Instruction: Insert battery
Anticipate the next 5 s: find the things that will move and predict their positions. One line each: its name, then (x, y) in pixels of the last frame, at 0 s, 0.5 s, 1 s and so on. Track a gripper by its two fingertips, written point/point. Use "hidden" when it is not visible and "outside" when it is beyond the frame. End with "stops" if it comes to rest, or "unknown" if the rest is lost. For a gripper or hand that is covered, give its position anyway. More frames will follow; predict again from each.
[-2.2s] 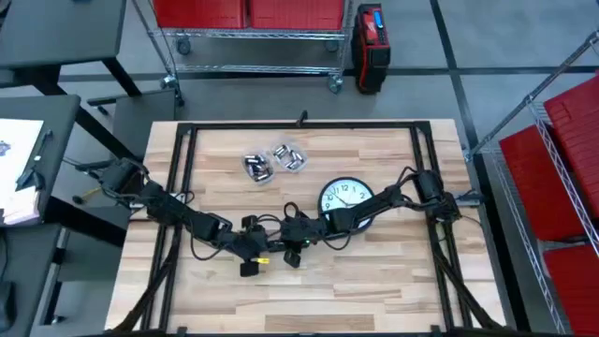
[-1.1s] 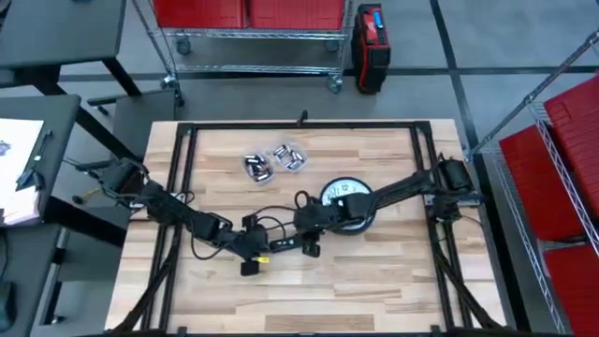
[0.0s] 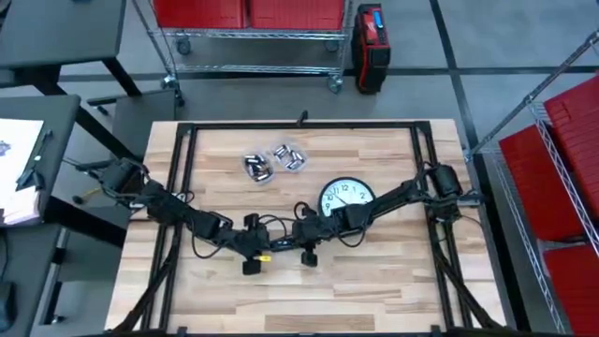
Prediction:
left gripper: (275, 252)/(273, 241) (276, 252)/(273, 241) (276, 253)/(273, 241) (276, 253)/(272, 242) (276, 253)/(273, 242) (276, 253)/(273, 242) (276, 253)/(273, 242) (276, 253)/(273, 241) (276, 253)/(273, 241) (276, 254)/(273, 241) (272, 240)/(269, 226)
right gripper: (292, 245)/(291, 242) (290, 245)/(289, 242) (288, 245)/(287, 242) (287, 245)/(286, 242) (288, 245)/(287, 242) (288, 245)/(287, 242) (288, 246)/(287, 242) (288, 246)/(287, 242) (288, 246)/(287, 242) (288, 246)/(287, 242) (294, 223)/(294, 219)

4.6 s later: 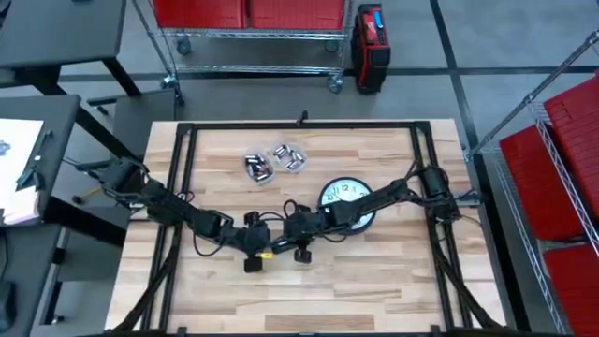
left gripper: (276, 254)/(273, 241) (271, 237)/(268, 223) (265, 220)/(263, 204) (261, 202)/(260, 185) (262, 177)/(261, 162) (243, 178)/(245, 163) (251, 172)/(253, 157) (274, 156)/(279, 144) (282, 158)/(290, 149) (284, 161)/(293, 153) (285, 161)/(292, 154)
right gripper: (288, 246)/(287, 242) (296, 217)/(295, 213) (304, 187)/(303, 184) (310, 160)/(311, 155) (314, 139)/(314, 129) (292, 143)/(293, 138) (297, 145)/(298, 139) (334, 89)/(336, 82) (360, 67)/(362, 57) (368, 64)/(371, 51) (368, 65)/(371, 53)

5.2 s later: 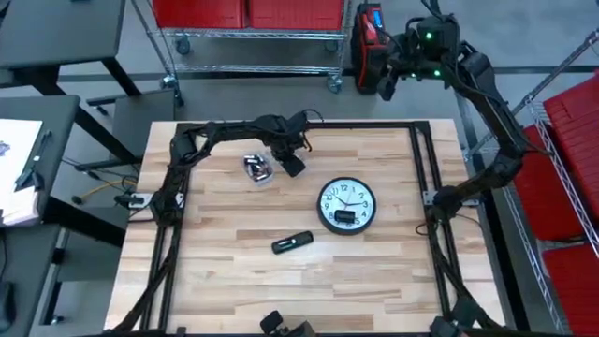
left gripper: (285, 161)/(292, 154) (285, 161)/(292, 155) (285, 160)/(293, 155) (285, 160)/(293, 155) (285, 160)/(293, 155) (285, 160)/(293, 155) (286, 161)/(293, 156) (286, 161)/(291, 157) (289, 159)/(293, 156) (288, 147)/(293, 145) (293, 124)/(296, 122)
right gripper: (369, 66)/(372, 54) (369, 66)/(372, 54) (369, 66)/(372, 54) (369, 66)/(372, 54) (369, 67)/(372, 55) (369, 67)/(372, 55) (369, 67)/(372, 55) (369, 67)/(372, 55) (369, 68)/(372, 56) (369, 68)/(372, 56) (348, 73)/(351, 60)

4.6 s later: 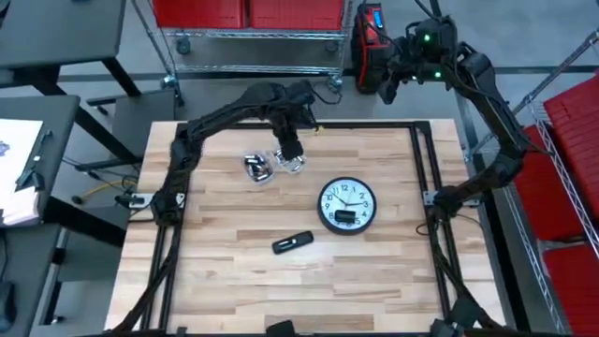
black and silver battery: hidden hidden hidden (304, 67) (302, 66) (302, 66) (302, 66) (301, 66) (300, 65) (299, 63) (294, 46)
left gripper: (288, 144)/(293, 142) (294, 120)/(297, 117) (299, 95)/(300, 91) (304, 70)/(304, 66) (302, 68)/(302, 64) (302, 68)/(302, 64) (302, 69)/(302, 64) (301, 69)/(301, 61) (300, 69)/(300, 59) (300, 65)/(300, 60) (296, 49)/(295, 44)
right gripper: (369, 68)/(372, 56) (343, 74)/(346, 61) (317, 80)/(320, 67) (291, 86)/(294, 72) (293, 79)/(296, 69) (293, 78)/(296, 69) (292, 78)/(295, 71) (292, 78)/(294, 72) (292, 78)/(294, 73) (294, 77)/(296, 70) (304, 68)/(305, 54)

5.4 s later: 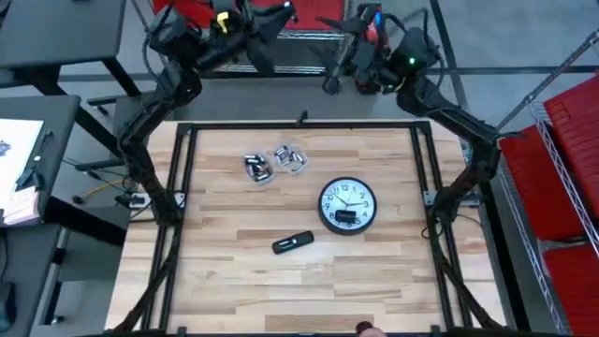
black and silver battery: (291, 12) (293, 17) (295, 22) (297, 25) (296, 26) (293, 30) (297, 68) (307, 120) hidden hidden (283, 243)
left gripper: (294, 11)/(291, 7) (296, 15)/(293, 11) (299, 20)/(295, 15) (299, 23)/(296, 19) (298, 25)/(294, 19) (286, 34)/(279, 22) (259, 72)/(253, 56) (240, 137)/(238, 122) (246, 191)/(247, 174) (255, 239)/(257, 221) (270, 258)/(266, 239)
right gripper: (308, 46)/(315, 18) (292, 35)/(307, 19) (293, 33)/(308, 16) (296, 31)/(304, 21) (295, 29)/(299, 24) (293, 33)/(297, 28) (298, 72)/(301, 67) (306, 141)/(307, 137) (305, 188)/(304, 183) (299, 230)/(298, 225) (287, 244)/(285, 239)

